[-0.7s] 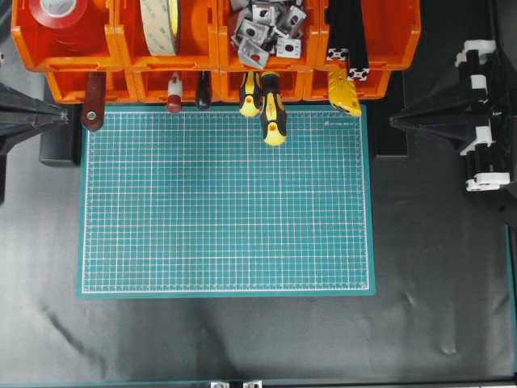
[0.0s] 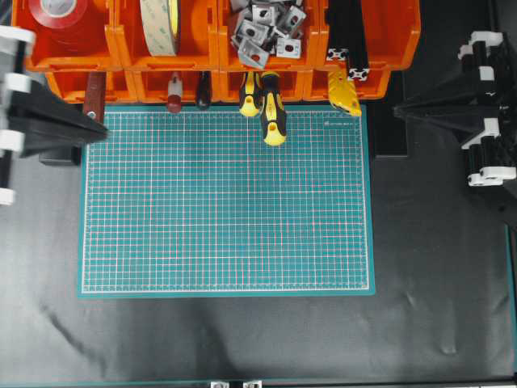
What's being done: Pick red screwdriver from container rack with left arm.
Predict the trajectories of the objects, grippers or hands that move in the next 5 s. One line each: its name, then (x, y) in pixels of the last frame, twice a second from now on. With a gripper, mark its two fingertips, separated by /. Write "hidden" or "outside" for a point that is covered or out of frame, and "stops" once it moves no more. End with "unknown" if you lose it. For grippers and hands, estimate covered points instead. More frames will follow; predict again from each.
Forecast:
red screwdriver: (175, 74) (175, 74) (175, 74) (175, 74) (175, 74) (175, 74) (175, 74) (182, 80) (189, 124) (213, 183) (241, 223)
robot's left gripper: (107, 129)/(106, 136) (166, 153)/(165, 159) (174, 126)/(174, 131) (180, 132)/(179, 136) (181, 99)/(179, 137) (182, 81)/(180, 136) (180, 81)/(178, 126) (189, 102)/(188, 123) (177, 136)/(176, 157) (188, 254)/(181, 271) (229, 259)/(220, 272)
robot's right gripper: (399, 116)/(399, 106) (400, 116)/(399, 106) (397, 119)/(397, 110) (398, 121)/(398, 112) (402, 126)/(402, 116) (403, 128)/(402, 118) (402, 129)/(402, 120) (409, 127)/(408, 118) (414, 125)/(414, 116) (416, 126)/(415, 117) (436, 117)/(435, 107)

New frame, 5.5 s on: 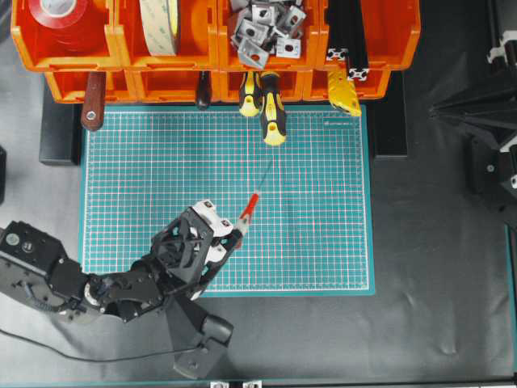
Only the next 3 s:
red screwdriver: (250, 209) (254, 201) (254, 201) (256, 210) (258, 218) stops
robot's left gripper: (243, 235)/(234, 249) (248, 223)/(239, 238) (247, 225)/(238, 239) (243, 207)/(224, 253) (219, 197)/(219, 258) (133, 148)/(133, 223) (33, 101)/(24, 176)

